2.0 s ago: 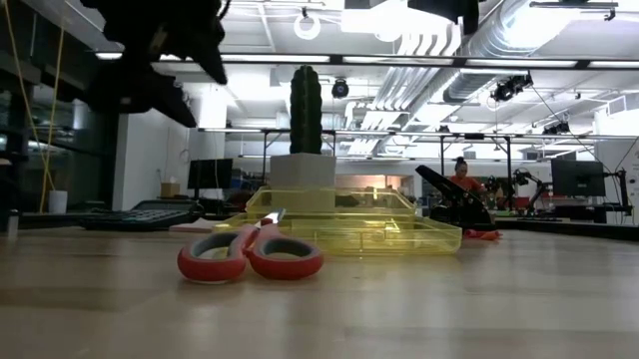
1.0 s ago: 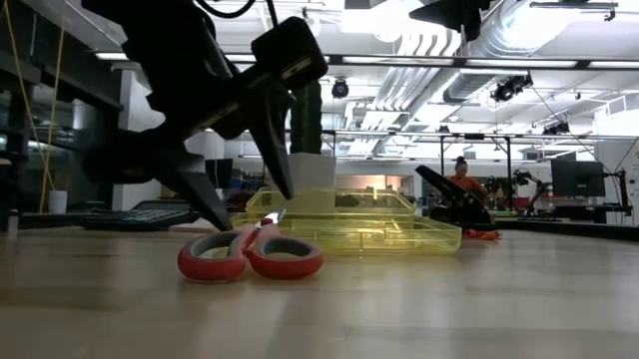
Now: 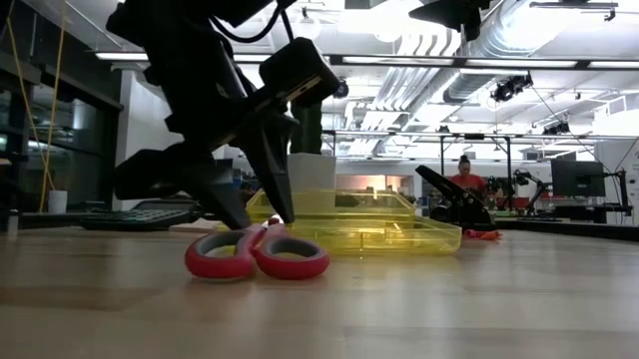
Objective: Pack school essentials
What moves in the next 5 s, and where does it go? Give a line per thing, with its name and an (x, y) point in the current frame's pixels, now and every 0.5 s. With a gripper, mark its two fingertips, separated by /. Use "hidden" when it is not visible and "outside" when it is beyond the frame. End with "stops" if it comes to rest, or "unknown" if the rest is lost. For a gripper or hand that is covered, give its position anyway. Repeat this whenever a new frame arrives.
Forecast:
red-handled scissors: (258, 249) (244, 249) (208, 250) (208, 250) (208, 250) (208, 250) (205, 250) (200, 250) (180, 244) (204, 58) hidden
translucent yellow pencil case: (337, 223) (345, 224) (353, 225) (353, 225) (353, 225) (353, 225) (353, 225) (353, 225) (354, 226) (359, 201) (359, 201)
robot's left gripper: (257, 239)/(287, 223) (274, 229)/(275, 228) (278, 195)/(278, 195) (221, 150)/(236, 120) (217, 146)/(222, 116) (188, 204)/(185, 197) (194, 234)/(184, 234) (190, 258)/(181, 266) (168, 253)/(167, 254) (208, 93)/(208, 92) outside
robot's right gripper: outside/(408, 16) outside/(408, 18) outside/(408, 18) outside/(408, 18) outside/(408, 19) outside/(409, 21) (404, 2)/(410, 25) (404, 3)/(410, 26) (404, 4)/(410, 28) (404, 4)/(410, 27) outside/(407, 9)

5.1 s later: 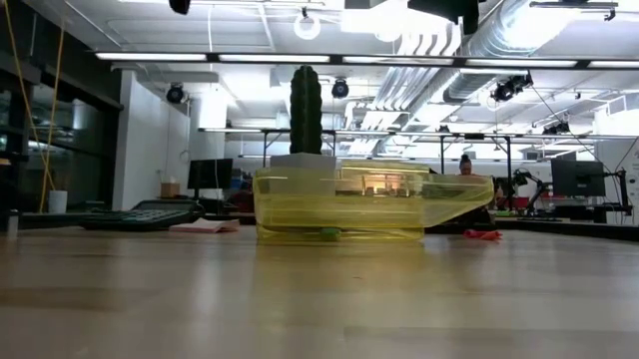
robot's left gripper: outside outside outside (296, 86)/(296, 85) (302, 198)/(302, 198) (296, 203)/(296, 203) (295, 203)/(297, 204) (303, 83)/(311, 71) outside outside outside

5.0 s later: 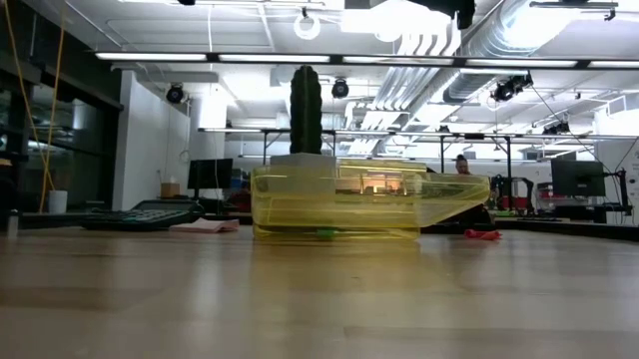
pencil with pink eraser cap: hidden hidden hidden hidden hidden hidden hidden hidden (413, 53) (343, 38) (342, 37)
robot's right gripper: outside (475, 36)/(492, 81) outside outside outside outside outside (637, 120)/(637, 120) (387, 20)/(387, 20) outside outside

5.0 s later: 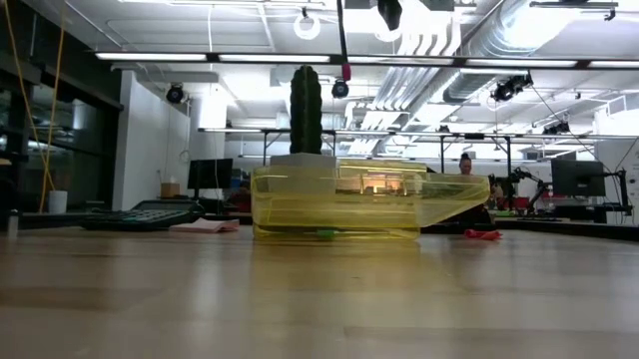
pencil with pink eraser cap: (342, 37) (343, 98) (344, 167) (350, 200) (359, 230) stops
robot's right gripper: outside (319, 60)/(319, 60) (315, 149)/(315, 149) (316, 150)/(316, 151) (348, 135)/(347, 144) (374, 44)/(375, 69) outside outside outside outside/(375, 2) outside/(375, 3)

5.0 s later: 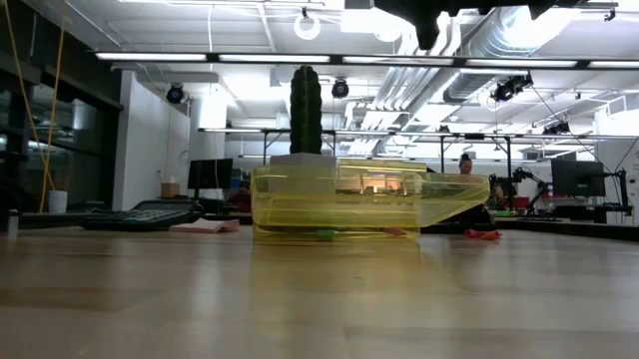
teal pen: hidden (18, 196) (95, 79) hidden (275, 11) (319, 22) (320, 23) (321, 25) (220, 207) hidden hidden
robot's left gripper: outside outside (192, 0)/(192, 0) outside (274, 13)/(274, 13) (319, 27)/(319, 27) (319, 30)/(319, 30) (300, 38)/(303, 30) outside outside (215, 15)/outside
robot's right gripper: outside/(375, 3) outside/(375, 5) outside/(376, 7) outside/(376, 7) outside/(361, 8) outside/(327, 21) (325, 2)/(326, 6) (334, 6)/(335, 7) (365, 23)/(365, 23) (366, 31)/(366, 31) (366, 33)/(366, 33)

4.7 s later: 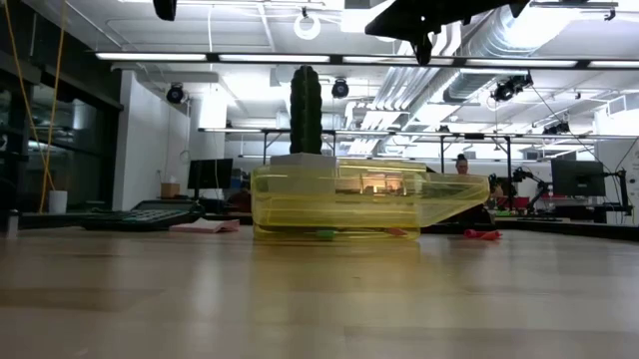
teal pen: hidden hidden hidden hidden hidden hidden hidden (65, 130) (188, 55) (270, 9) (292, 13)
robot's left gripper: outside (172, 60)/(174, 34) outside outside outside outside outside (110, 121)/(110, 121) outside outside outside
robot's right gripper: (366, 31)/(366, 31) (368, 37)/(368, 37) (371, 45)/(371, 45) (371, 47)/(371, 47) (372, 47)/(372, 47) (372, 48)/(372, 48) (372, 48)/(372, 48) (372, 48)/(372, 48) (372, 46)/(372, 46) (369, 37)/(369, 37) (353, 4)/(353, 13)

